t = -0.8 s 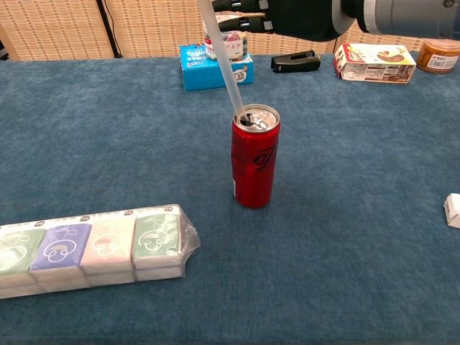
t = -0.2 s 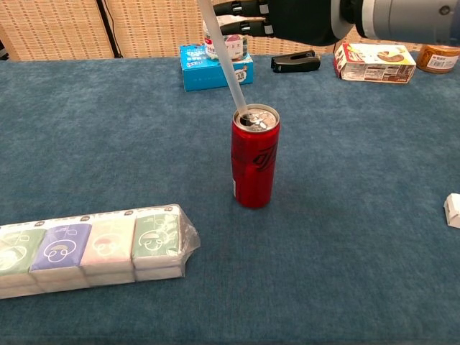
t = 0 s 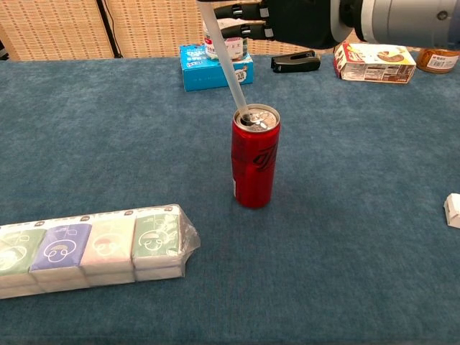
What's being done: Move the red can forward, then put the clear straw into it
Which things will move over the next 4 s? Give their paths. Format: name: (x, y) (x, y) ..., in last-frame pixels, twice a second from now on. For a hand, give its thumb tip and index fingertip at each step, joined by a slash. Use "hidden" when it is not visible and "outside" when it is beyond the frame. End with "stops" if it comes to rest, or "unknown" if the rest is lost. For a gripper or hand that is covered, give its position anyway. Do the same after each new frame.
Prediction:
clear straw: (218, 37) (221, 50) (226, 63) (228, 72) (232, 86) (238, 100) (242, 111) (245, 131) (246, 141)
black five-fingered robot hand: (199, 0)/(204, 0) (202, 8)/(208, 0) (208, 22)/(213, 9) (212, 35)/(217, 21) (218, 52)/(222, 38) (226, 69)/(228, 54) (236, 82)/(228, 71) (244, 76)/(223, 57) (290, 74)/(274, 18)

